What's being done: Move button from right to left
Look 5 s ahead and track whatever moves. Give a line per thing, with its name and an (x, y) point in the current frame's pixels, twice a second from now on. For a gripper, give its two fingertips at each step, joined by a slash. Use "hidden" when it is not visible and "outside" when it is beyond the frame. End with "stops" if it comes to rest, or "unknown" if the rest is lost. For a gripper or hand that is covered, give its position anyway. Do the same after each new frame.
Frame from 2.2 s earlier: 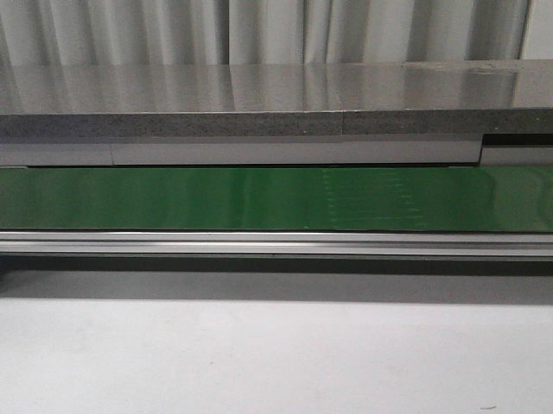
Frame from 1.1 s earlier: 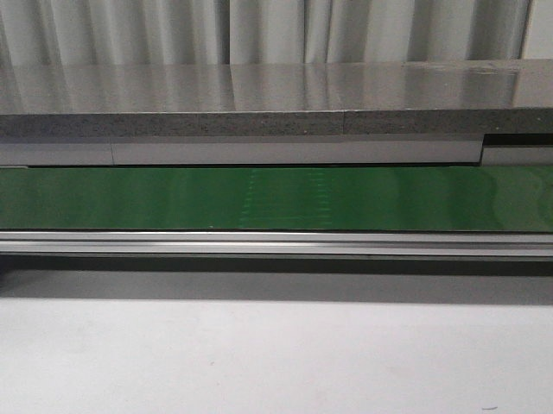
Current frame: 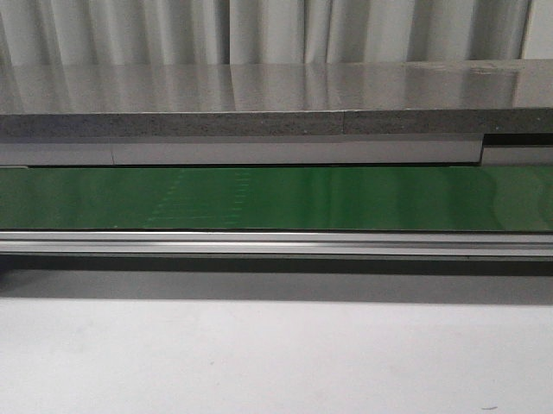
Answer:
black push button with yellow cap: hidden hidden hidden hidden hidden hidden hidden hidden (551, 168) (543, 174) (517, 179)

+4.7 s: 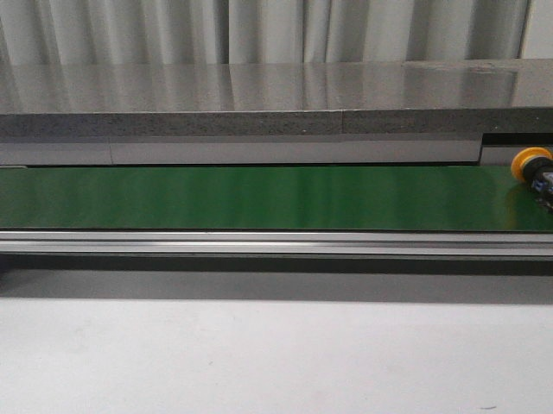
black push button with yellow cap: (538, 178) (503, 180) (467, 181) (426, 180) (385, 180) (346, 181) (308, 181) (269, 181) (230, 181) (191, 182) (165, 182)
black robot gripper: outside outside outside outside outside outside outside (79, 107)/(162, 97) (117, 141)/(201, 130) (126, 169)/(211, 162) (134, 191)/(195, 187)

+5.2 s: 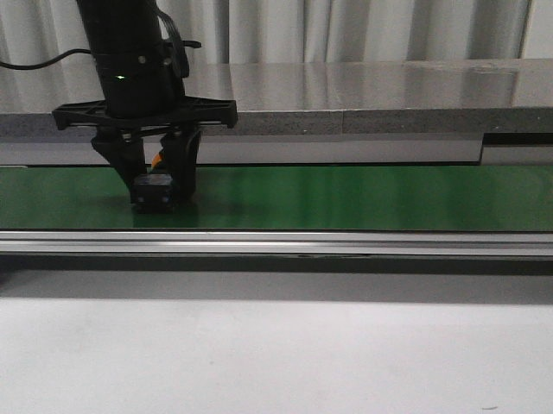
black push button with yellow cap: (158, 182) (79, 128) hidden hidden hidden hidden hidden hidden hidden hidden hidden
black robot gripper: (142, 199)/(185, 197) (65, 146)/(109, 143) outside outside outside outside outside outside outside outside outside

